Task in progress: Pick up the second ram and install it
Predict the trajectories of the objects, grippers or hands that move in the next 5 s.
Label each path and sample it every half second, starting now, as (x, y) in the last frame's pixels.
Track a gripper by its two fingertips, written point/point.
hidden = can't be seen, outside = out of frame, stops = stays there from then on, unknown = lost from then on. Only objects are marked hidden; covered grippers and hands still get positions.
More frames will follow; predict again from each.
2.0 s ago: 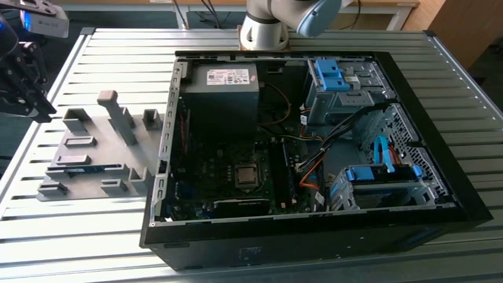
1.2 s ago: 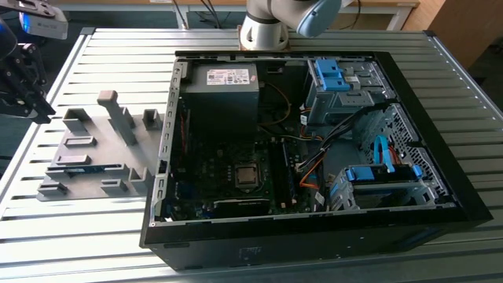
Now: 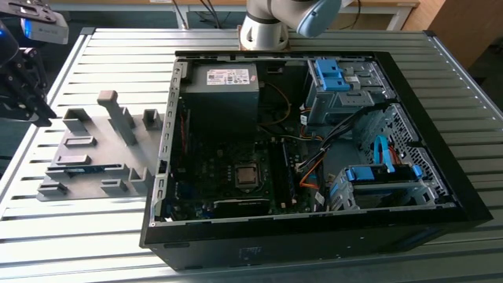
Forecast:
gripper: (51, 119)/(48, 126) (51, 119)/(48, 127) (51, 119)/(48, 127) (53, 116)/(46, 130) (53, 118)/(47, 133) (55, 121)/(48, 136) (57, 124)/(50, 139) (59, 127)/(53, 141) (60, 129)/(54, 143) stops

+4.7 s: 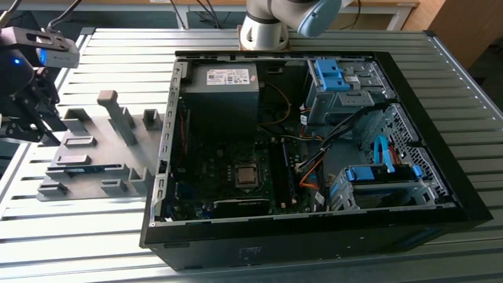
gripper: (62, 131)/(56, 145) (63, 133)/(57, 146) (65, 135)/(59, 149) (66, 138)/(60, 151) (66, 139)/(60, 153) (67, 140)/(61, 153) (68, 141)/(62, 155) (68, 144)/(64, 154) (69, 146)/(65, 155) stops

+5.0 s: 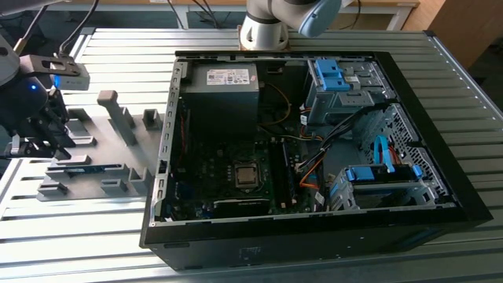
gripper: (70, 148)/(67, 158) (72, 148)/(67, 161) (73, 149)/(68, 162) (74, 150)/(69, 163) (75, 153)/(71, 165) (77, 155)/(72, 167) (78, 156)/(74, 169) (79, 157)/(75, 170) (80, 158)/(76, 171) stops

